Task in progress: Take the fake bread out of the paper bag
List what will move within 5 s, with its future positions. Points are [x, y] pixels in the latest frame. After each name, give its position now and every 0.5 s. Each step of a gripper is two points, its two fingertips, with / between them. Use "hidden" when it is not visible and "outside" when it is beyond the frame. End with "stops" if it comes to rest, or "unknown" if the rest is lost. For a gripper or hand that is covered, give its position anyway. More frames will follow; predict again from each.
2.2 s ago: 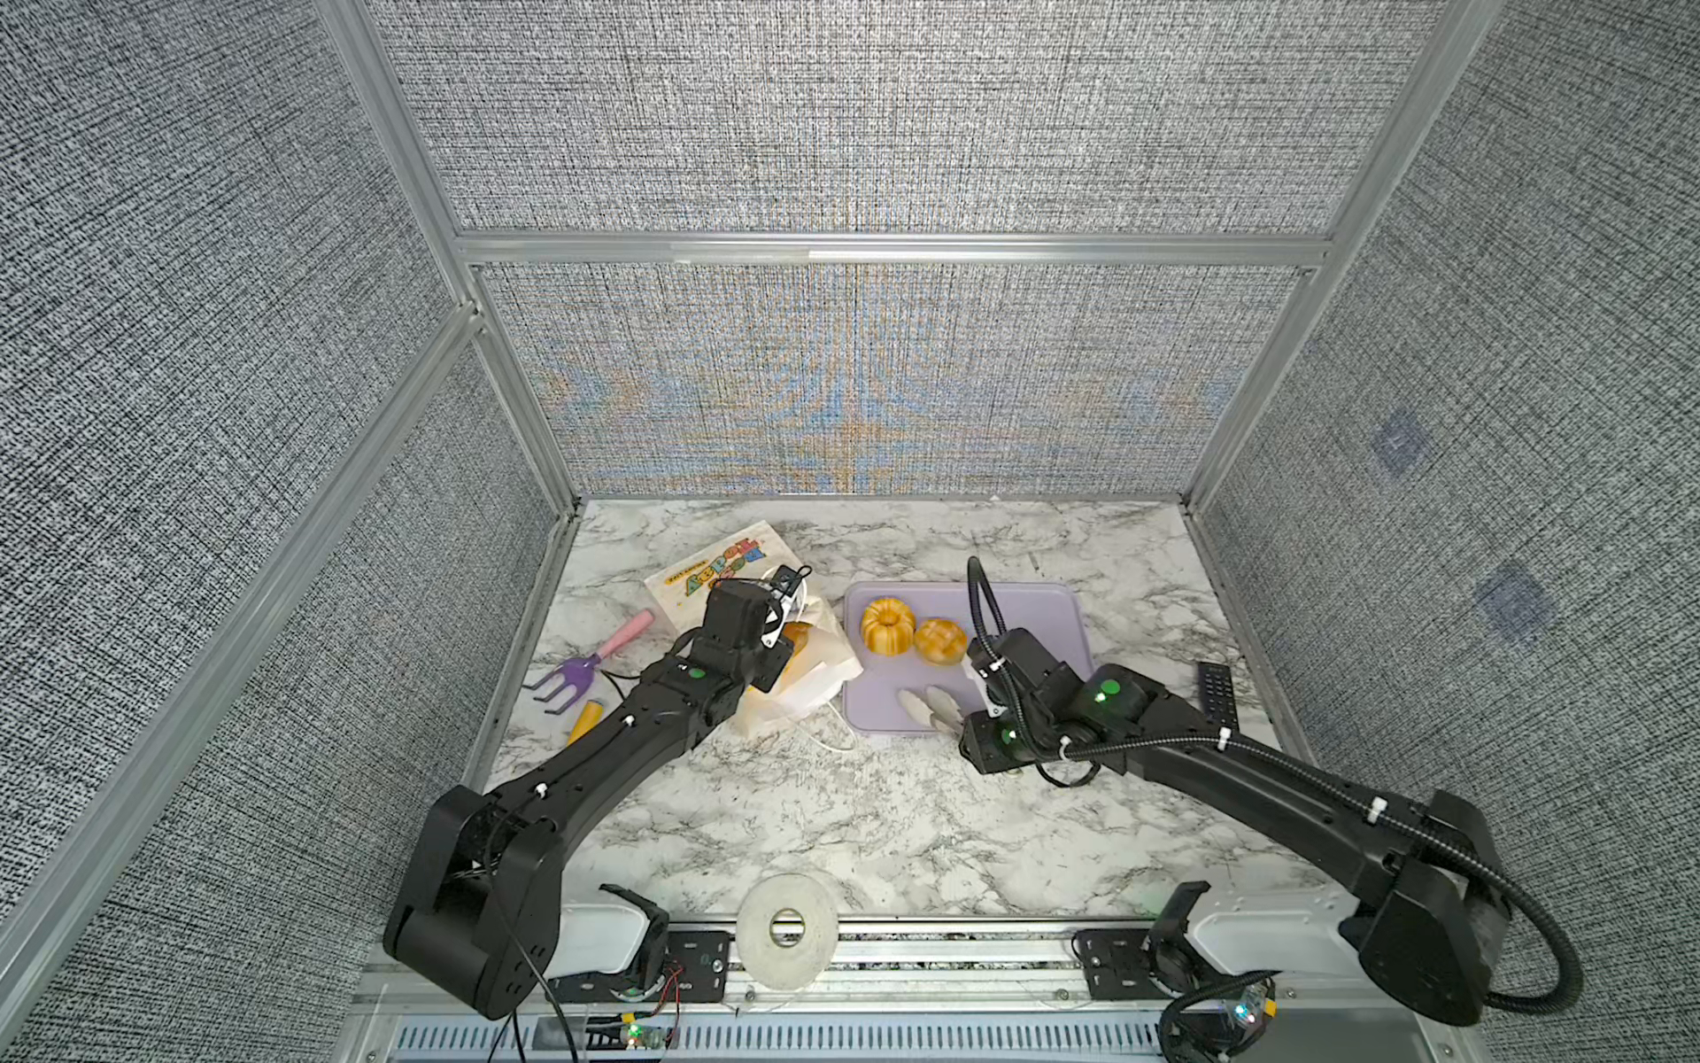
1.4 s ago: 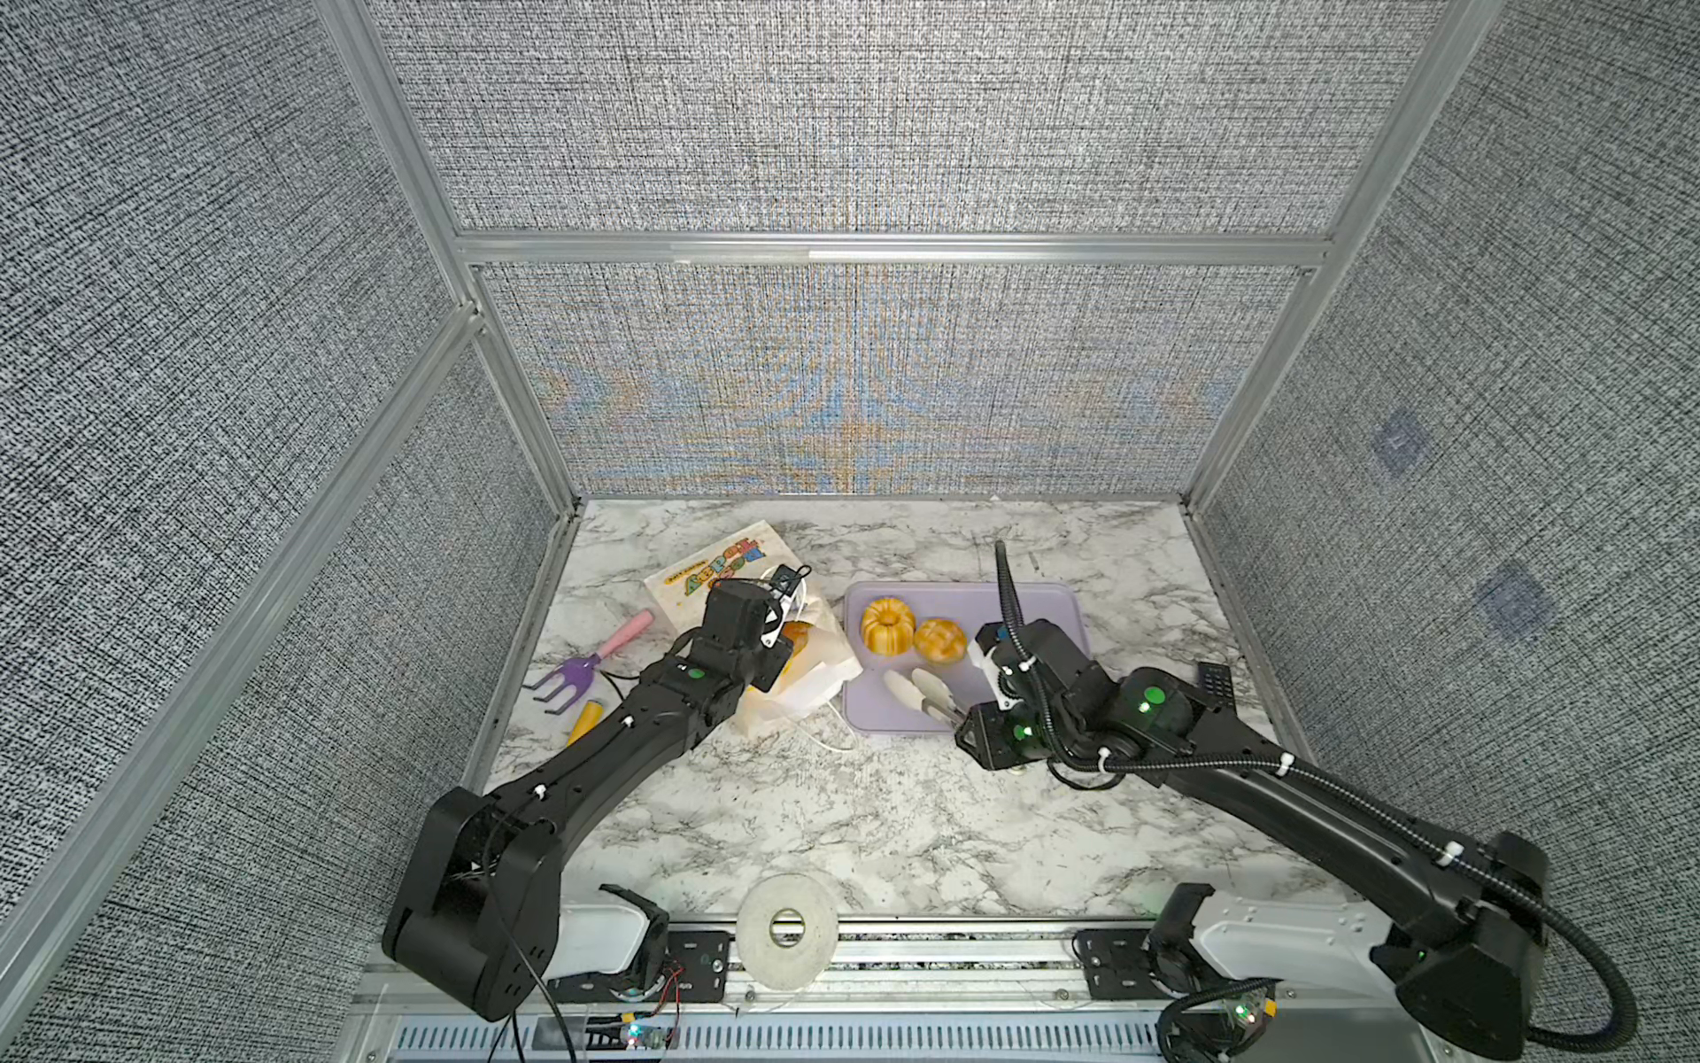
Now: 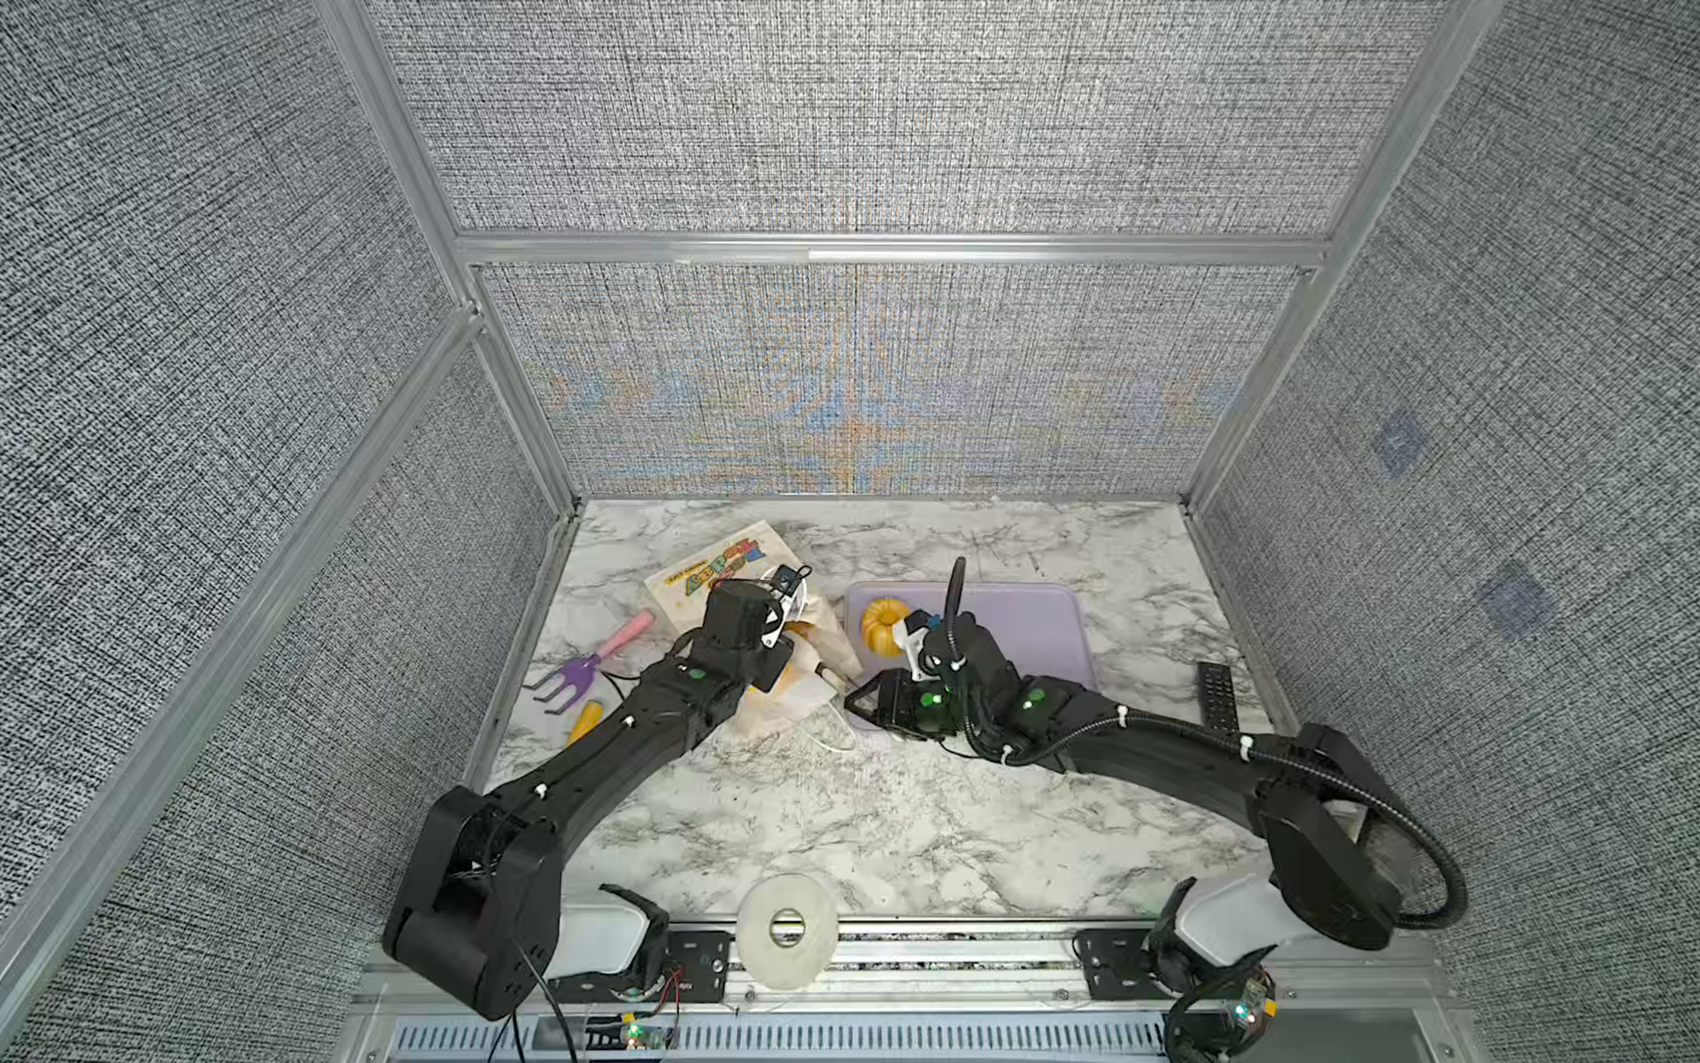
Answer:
round brown bun: [789, 640] [789, 640] [789, 640] hidden hidden hidden [866, 702] [899, 689] stops
right gripper: [784, 654]/[800, 640] [775, 645]/[795, 628] [773, 645]/[796, 625] [770, 639]/[792, 620] [769, 638]/[792, 620] [803, 663]/[823, 642] [864, 704]/[876, 680] [899, 692]/[910, 668] [918, 685]/[905, 661] [945, 679]/[914, 655] [913, 686]/[892, 665]

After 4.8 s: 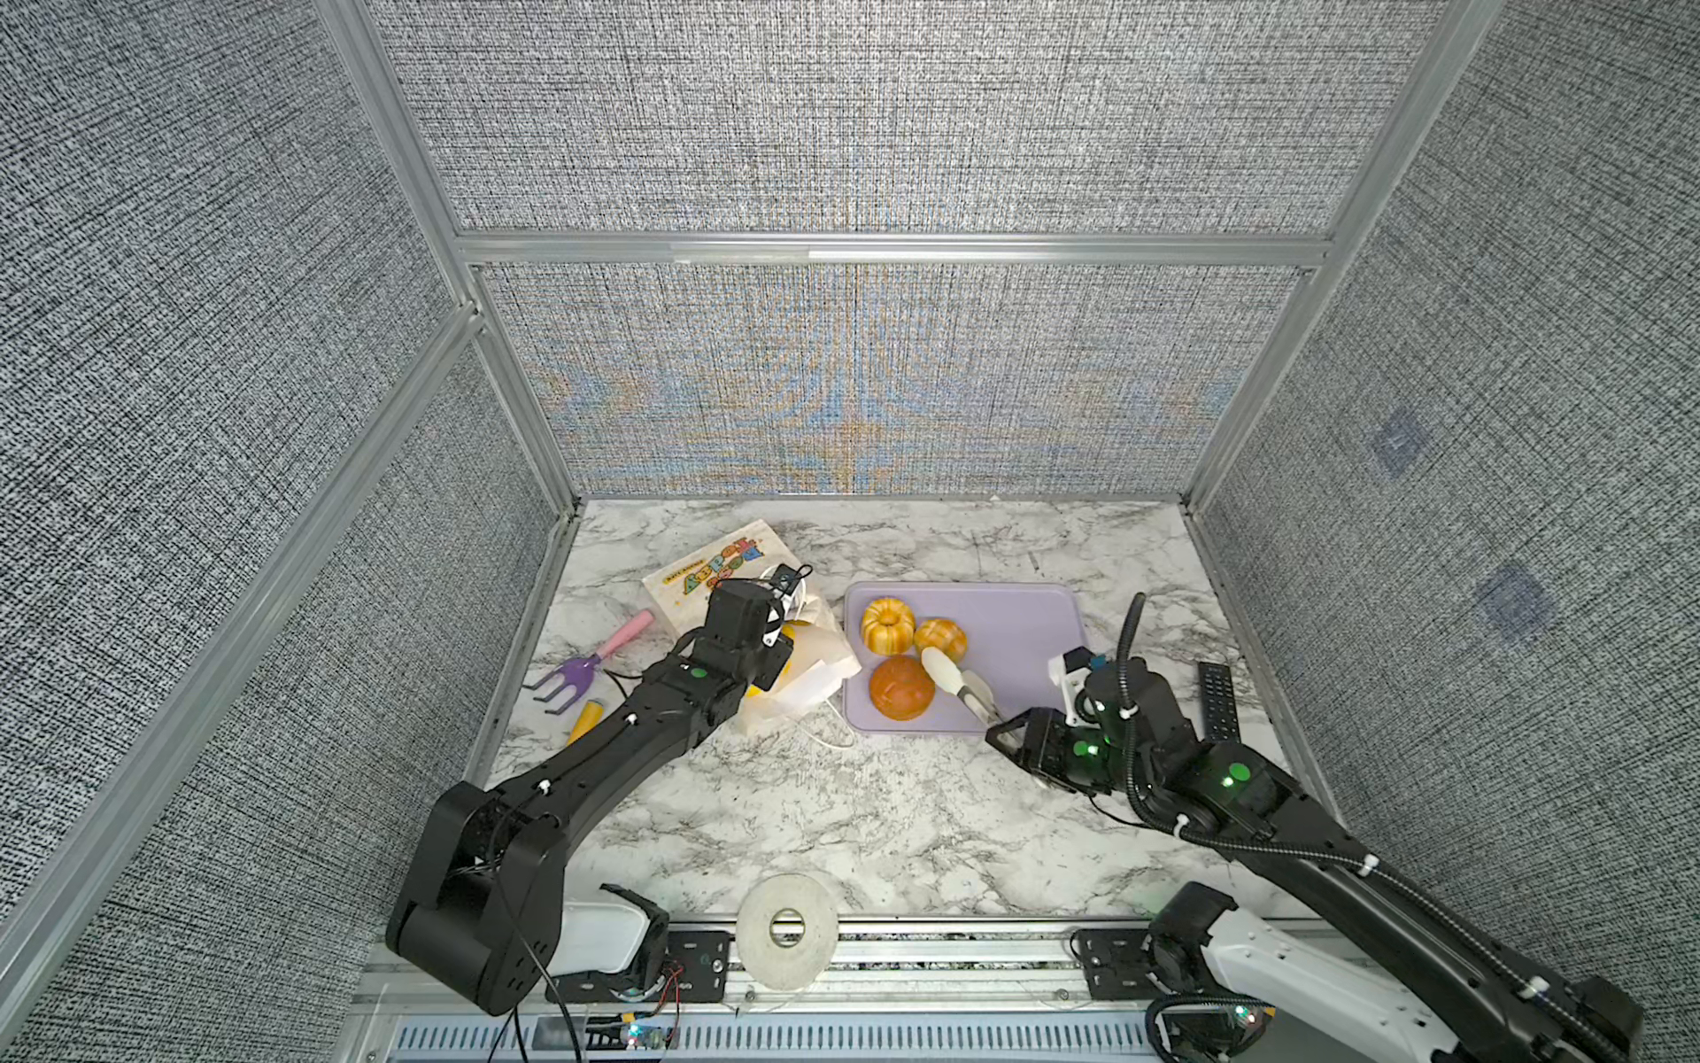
printed paper bag: [754, 627] [754, 627] [755, 627] [760, 630] [758, 630] [754, 632] [752, 632] [752, 640] [755, 656] [768, 673] [773, 675]
yellow ridged bread roll: [773, 662] [773, 662] [773, 662] [773, 667] [773, 667] [771, 669] [779, 670] [820, 695] [903, 708] [1029, 673] [1077, 640]
yellow ridged bread roll: hidden hidden hidden [791, 627] [790, 627] [787, 629] [786, 630] [788, 639] hidden [779, 720] [792, 723]
left gripper: [794, 571]/[805, 582] [794, 571]/[805, 582] [794, 571]/[805, 582] [797, 571]/[807, 582] [797, 571]/[807, 582] [795, 575]/[806, 586] [793, 578]/[803, 589] [787, 592]/[797, 603] [787, 636]/[797, 647] [789, 686]/[797, 699] [794, 688]/[802, 702]
right gripper: [964, 675]/[927, 651] [818, 705]/[827, 689] [777, 680]/[796, 662] [765, 681]/[784, 659] [771, 684]/[786, 663] [762, 686]/[777, 663] [770, 691]/[785, 670] [820, 708]/[833, 691] [906, 717]/[916, 701] [1031, 683]/[1039, 668] [1066, 646]/[1087, 638]

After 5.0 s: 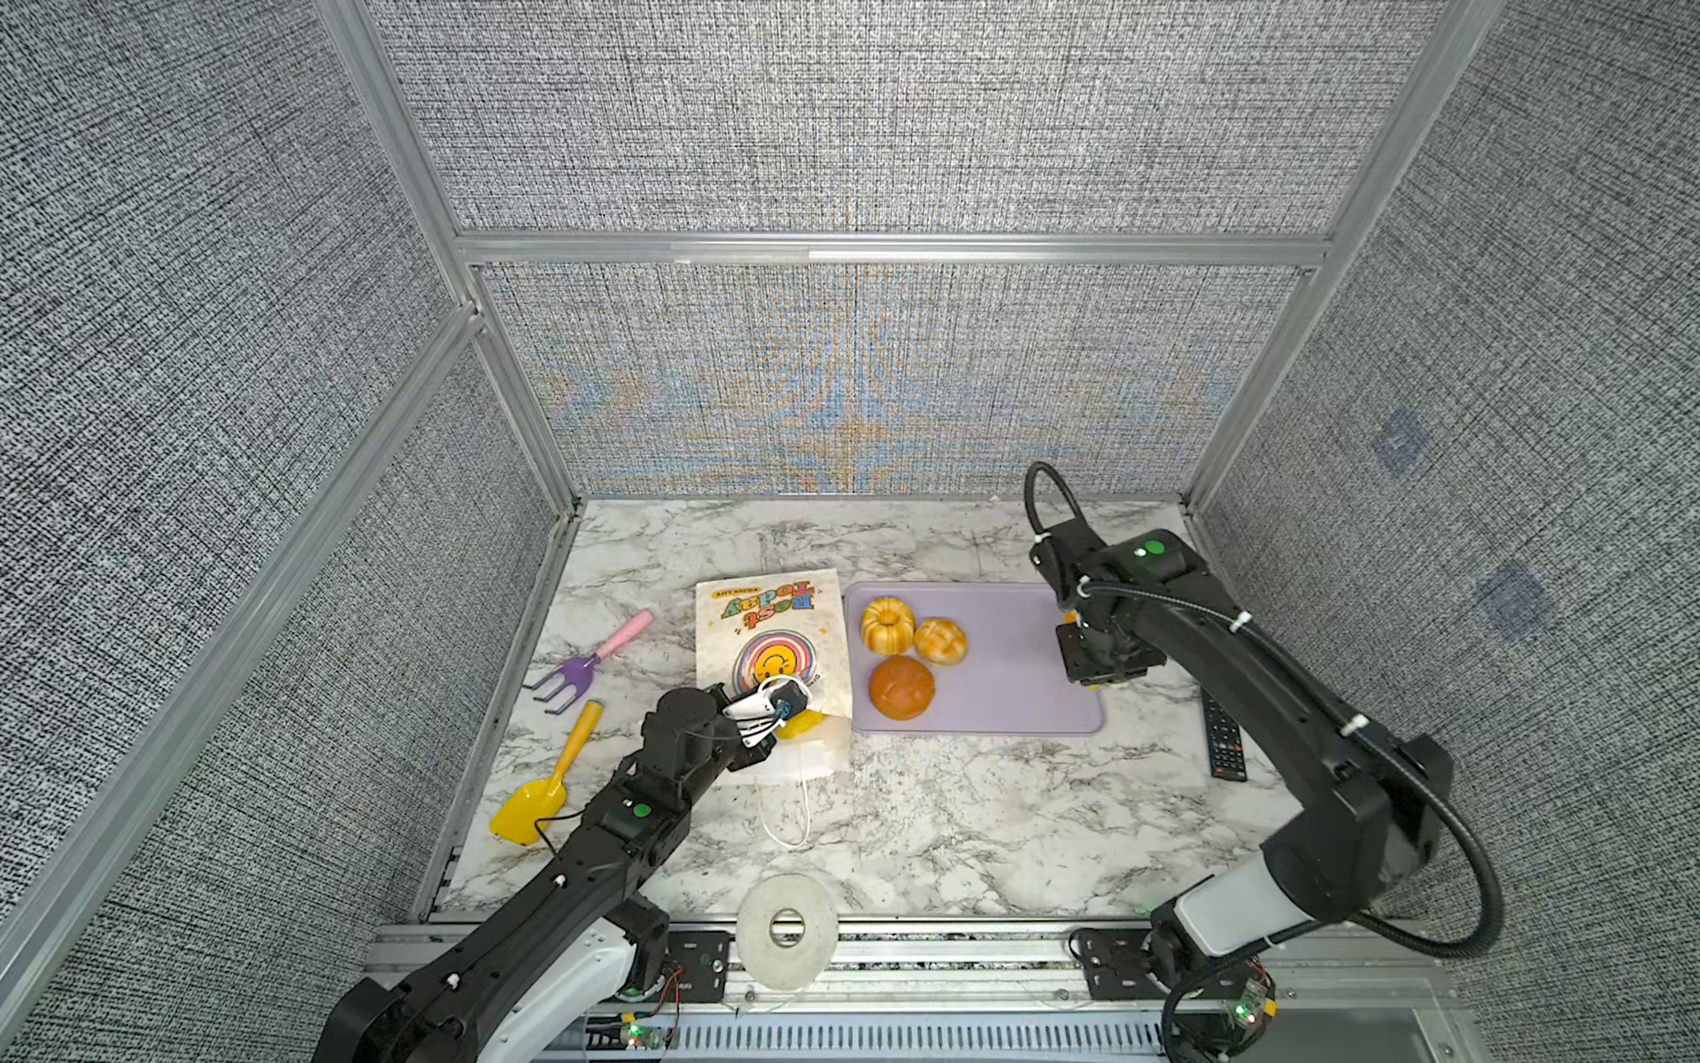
yellow ridged bread roll: [1078, 640] [1055, 638] [1044, 639] [1035, 645] [1031, 651] [1032, 637] stops
right gripper: [1068, 646]/[1089, 638] [1044, 646]/[1065, 635] [1030, 646]/[1059, 635] [1015, 646]/[1053, 633] [1007, 647]/[1051, 635] [1019, 651]/[1058, 635] [1036, 648]/[1068, 632] [938, 706]/[957, 692] [848, 744]/[859, 732] [786, 704]/[810, 696] [784, 698]/[811, 691]

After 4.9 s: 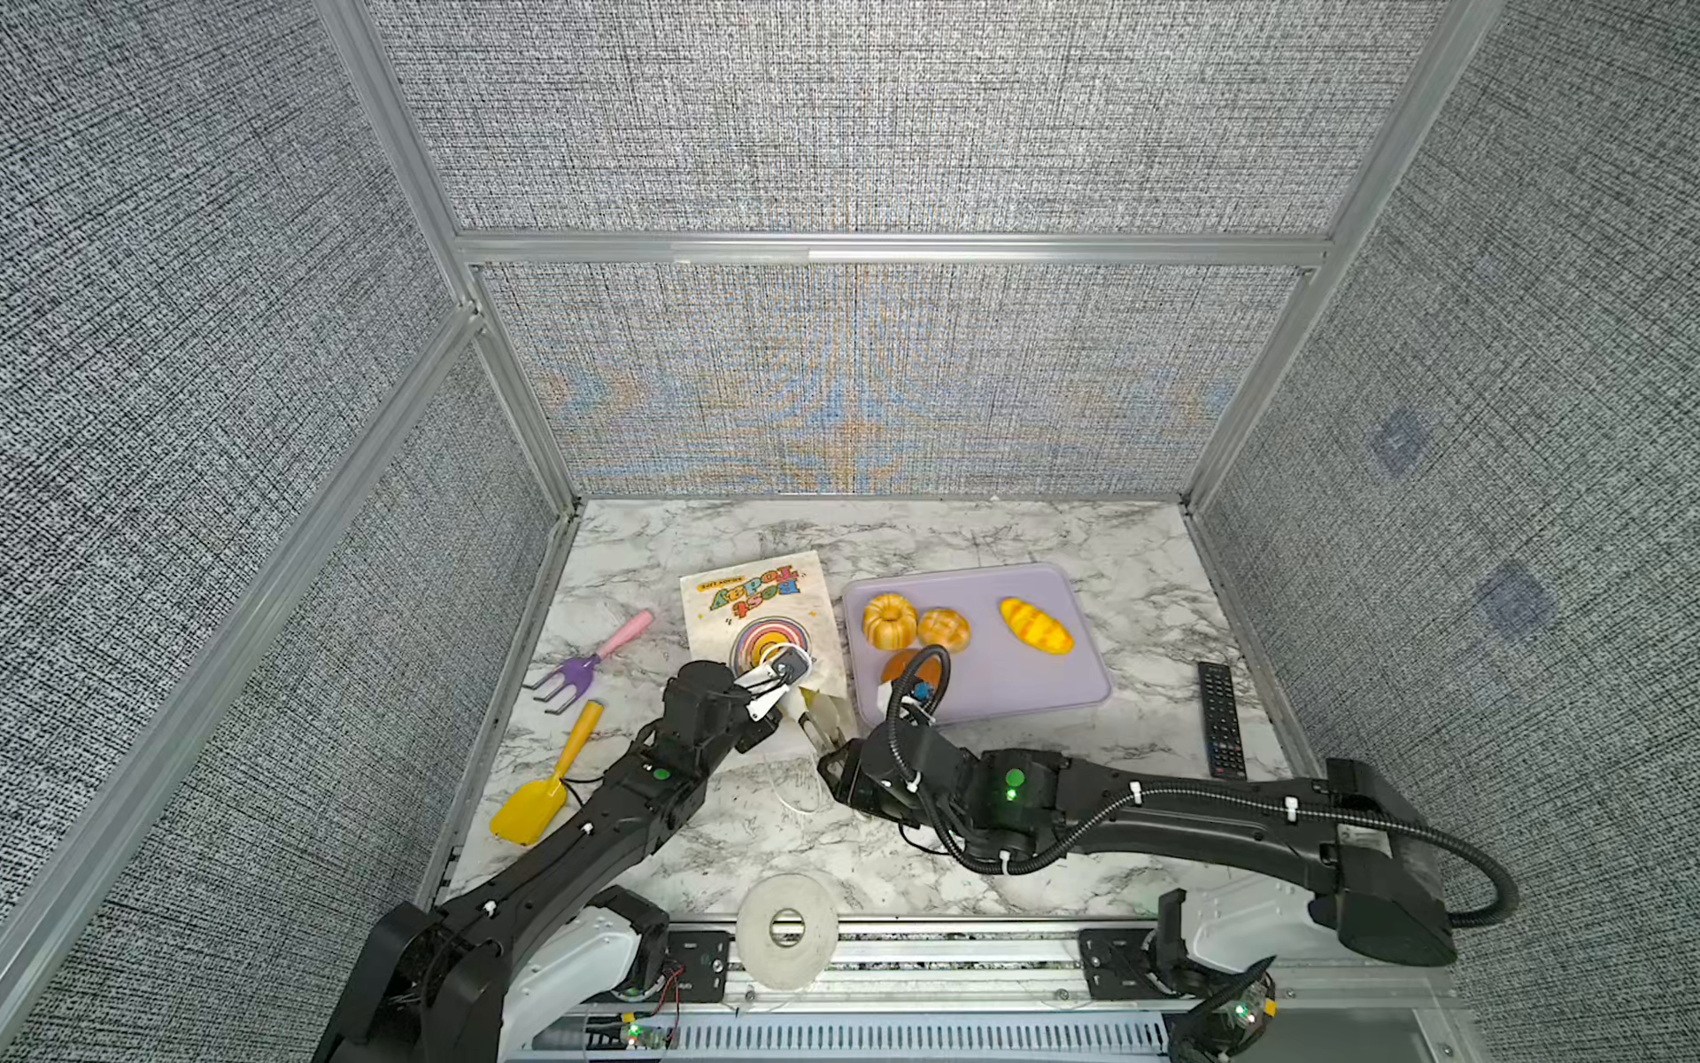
yellow ridged bread roll: [786, 699] [784, 694] [784, 694] [784, 699] [821, 753] [898, 736] hidden hidden hidden [1004, 667] [1006, 660]
right gripper: [784, 699]/[810, 691] [786, 694]/[813, 691] [784, 688]/[807, 683] [781, 711]/[795, 695] [822, 759]/[835, 745] [916, 734]/[928, 719] [992, 686]/[1011, 674] [1010, 664]/[1033, 653] [998, 662]/[1024, 651] stops

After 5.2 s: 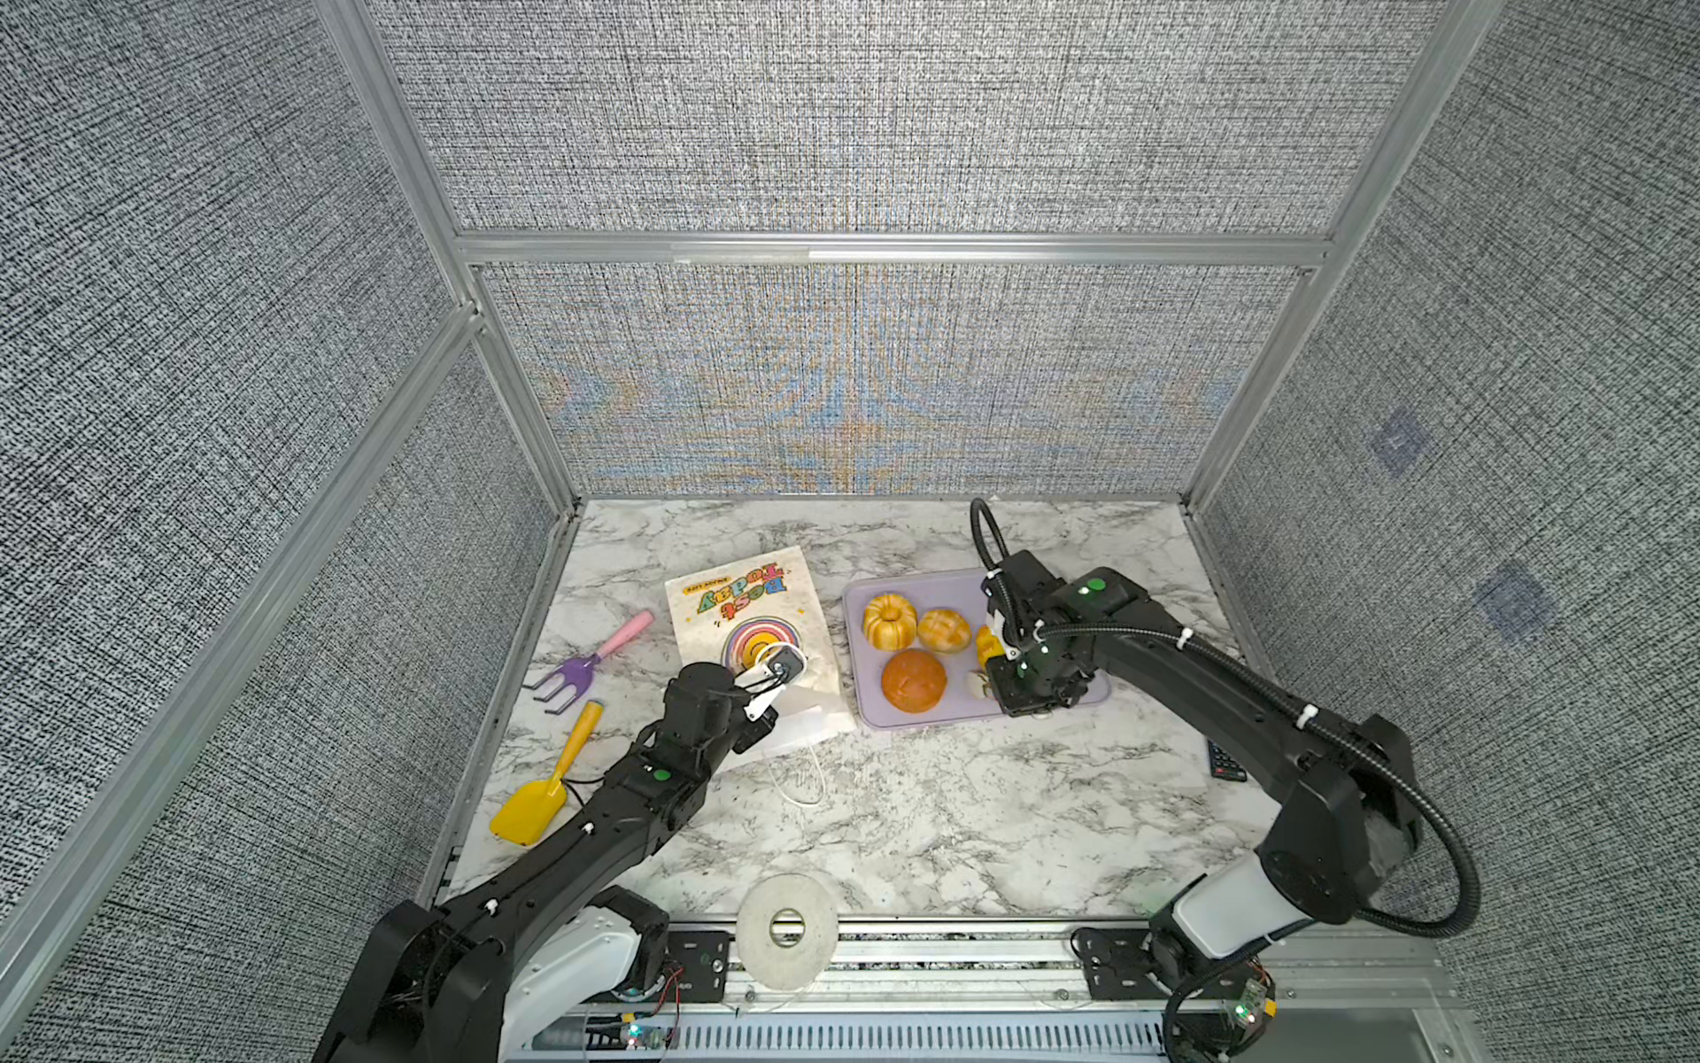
yellow ridged bread roll: [1007, 656] [1017, 646] [1032, 634] stops
right gripper: [996, 664]/[1031, 651] [1009, 656]/[1041, 640] [1020, 645]/[1053, 630] [988, 656]/[1019, 645] [858, 736]/[869, 725] [809, 716]/[825, 704] [762, 696]/[784, 683] [759, 687]/[782, 672] stops

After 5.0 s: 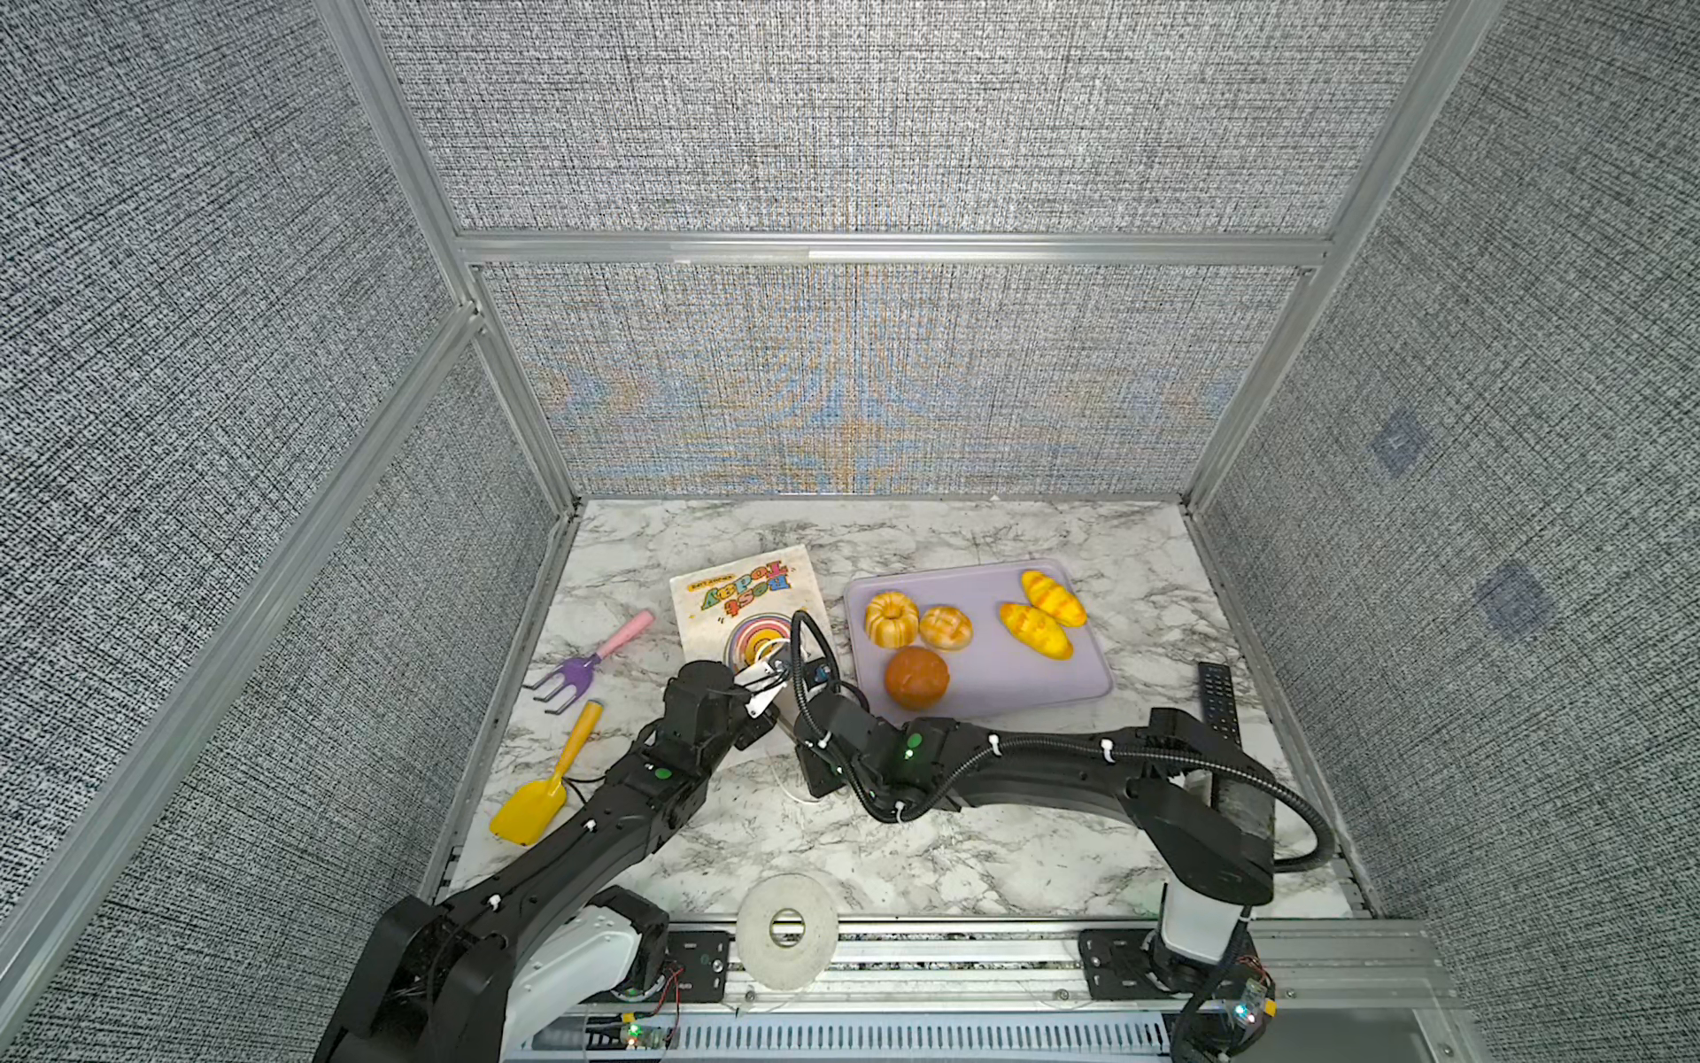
golden bread chunk: hidden hidden hidden hidden hidden hidden hidden hidden hidden [762, 731] [815, 744]
right gripper: [754, 678]/[781, 662] [752, 686]/[778, 670] [742, 702]/[765, 686] [749, 712]/[770, 696] [749, 713]/[771, 697] [751, 691]/[774, 675] [746, 681]/[768, 666] [744, 675]/[762, 662] [736, 702]/[749, 688] [752, 744]/[762, 731] [805, 765]/[815, 752]

